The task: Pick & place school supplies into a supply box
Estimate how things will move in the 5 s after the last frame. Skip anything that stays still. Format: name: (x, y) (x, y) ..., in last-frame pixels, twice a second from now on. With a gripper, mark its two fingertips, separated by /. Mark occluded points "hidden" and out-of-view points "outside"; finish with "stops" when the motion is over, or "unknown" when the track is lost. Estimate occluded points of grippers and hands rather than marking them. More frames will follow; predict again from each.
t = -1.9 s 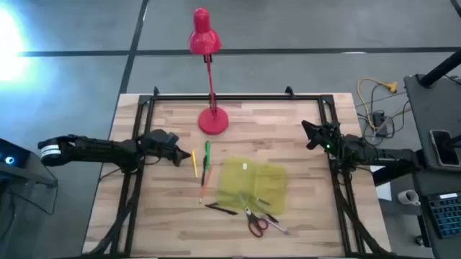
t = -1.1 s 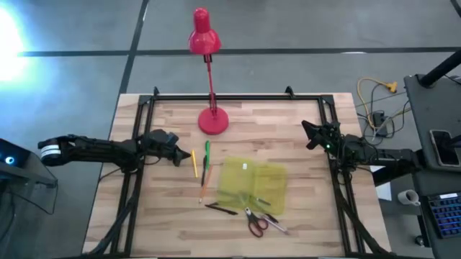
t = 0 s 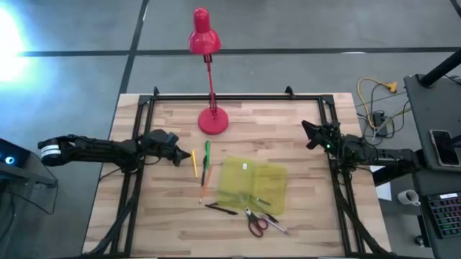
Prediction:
robot's left gripper: (191, 155)/(191, 155) (191, 155)/(191, 155) (191, 155)/(191, 155) (190, 147)/(190, 147) (201, 146)/(201, 146) (203, 169)/(203, 169) (204, 189)/(204, 190) (201, 200)/(201, 200) (210, 205)/(210, 205) (216, 211)/(216, 211) (218, 170)/(218, 171)
robot's right gripper: (301, 122)/(302, 121) (302, 121)/(302, 121) (303, 119)/(303, 119) (295, 123)/(294, 123) (279, 136)/(279, 137) (273, 156)/(274, 155) (265, 173)/(266, 173) (264, 172)/(265, 171) (262, 165)/(263, 164) (264, 176)/(265, 175) (255, 196)/(256, 195)

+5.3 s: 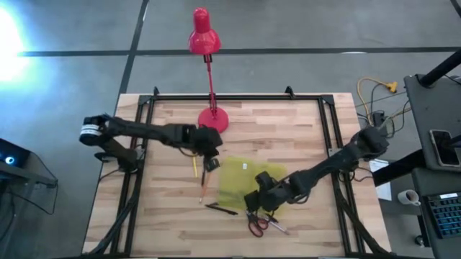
yellow translucent supply box: (252, 186) (252, 186) (252, 186) (252, 185) (253, 183) (254, 179) (254, 173) (253, 170) (254, 167) (256, 164) (256, 163)
black pen: hidden hidden hidden hidden hidden hidden hidden hidden (260, 195) (268, 198) (279, 202)
black pen: (265, 212) hidden hidden hidden hidden hidden (265, 212) (265, 212) (265, 212) (268, 212) (275, 210)
robot's left gripper: (218, 153)/(218, 153) (221, 149)/(221, 149) (228, 151)/(228, 151) (231, 154)/(231, 154) (227, 156)/(227, 157) (226, 157)/(226, 157) (226, 157)/(226, 158) (227, 157)/(227, 158) (228, 165)/(228, 165) (233, 177)/(233, 177) (232, 176)/(232, 176)
robot's right gripper: (248, 200)/(249, 199) (238, 210)/(239, 210) (237, 217)/(239, 217) (243, 213)/(245, 213) (246, 205)/(248, 205) (249, 195)/(251, 195) (251, 179)/(253, 179) (251, 174)/(252, 174) (250, 161)/(251, 161) (248, 155)/(249, 155) (247, 153)/(248, 153)

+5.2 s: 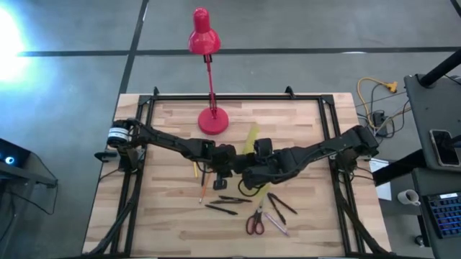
yellow translucent supply box: (256, 163) (257, 163) (258, 163) (258, 163) (258, 163) (257, 163) (254, 162) (258, 151) (267, 140) (260, 149) (260, 150)
robot's left gripper: (232, 176)/(232, 176) (232, 176)/(232, 176) (231, 176)/(231, 176) (229, 177)/(229, 177) (218, 171)/(218, 171) (210, 169)/(210, 169) (210, 169)/(210, 169) (210, 169)/(210, 169) (210, 169)/(210, 169) (208, 173)/(208, 173) (207, 174)/(207, 174)
robot's right gripper: (247, 155)/(249, 154) (253, 159)/(255, 159) (258, 160)/(266, 158) (260, 166)/(267, 164) (258, 172)/(263, 171) (258, 178)/(261, 176) (258, 180)/(260, 179) (257, 177)/(257, 177) (267, 163)/(267, 163) (252, 170)/(252, 170) (249, 173)/(252, 171)

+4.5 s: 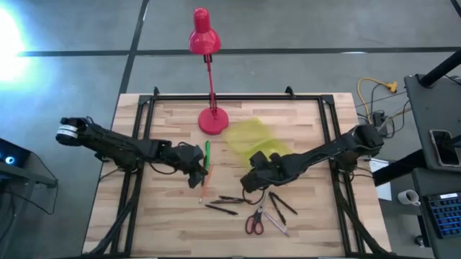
robot's right gripper: (251, 170)/(251, 170) (249, 174)/(253, 172) (247, 184)/(253, 177) (268, 207)/(274, 202) (281, 212)/(288, 208) (283, 215)/(287, 210) (282, 212)/(286, 208) (268, 211)/(269, 205) (262, 223)/(258, 218) (257, 228)/(253, 224) (256, 226)/(251, 221)

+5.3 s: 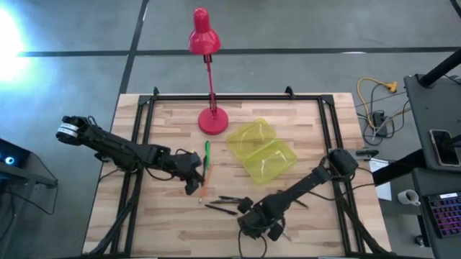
red-handled scissors: (259, 214) (259, 214) (260, 210) (261, 201) (263, 186) (266, 171) (267, 163) stops
robot's left gripper: (204, 180)/(204, 181) (204, 180)/(204, 181) (204, 180)/(205, 181) (204, 180)/(205, 181) (203, 186)/(203, 186) (202, 188)/(202, 188) (203, 186)/(203, 186) (197, 172)/(197, 172) (189, 158)/(191, 159) (192, 161)/(198, 162) (194, 163)/(199, 164)
robot's right gripper: (257, 223)/(254, 220) (256, 217)/(254, 215) (256, 212)/(254, 209) (255, 198)/(254, 195) (252, 161)/(253, 158) (257, 166)/(257, 163) (260, 168)/(260, 162) (257, 160)/(260, 151) (274, 161)/(280, 155) (277, 167)/(285, 163) (277, 167)/(285, 163)

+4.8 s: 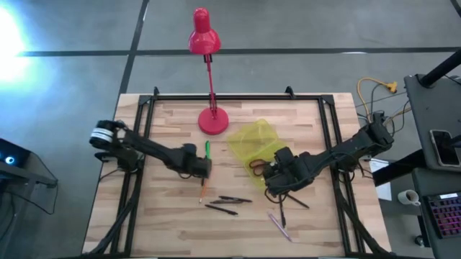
black pen: (294, 199) (294, 199) (294, 199) (294, 199) (294, 199) (294, 199) (294, 198) (294, 196) (286, 178) hidden (270, 164)
robot's left gripper: (192, 162)/(198, 163) (194, 164)/(195, 164) (219, 151)/(220, 151) (264, 156)/(264, 156) (258, 155)/(261, 161) (240, 156)/(244, 164) (213, 153)/(217, 158) (200, 157)/(204, 160) (198, 157)/(203, 160) (198, 157)/(203, 160) (195, 154)/(201, 155)
robot's right gripper: (277, 166)/(285, 163) (281, 168)/(288, 164) (290, 150)/(298, 148) (295, 149)/(301, 148) (308, 177)/(313, 172) (297, 206)/(300, 199) (294, 200)/(297, 195) (297, 197)/(297, 197) (286, 179)/(287, 179) (276, 166)/(277, 161) (277, 162)/(282, 155)

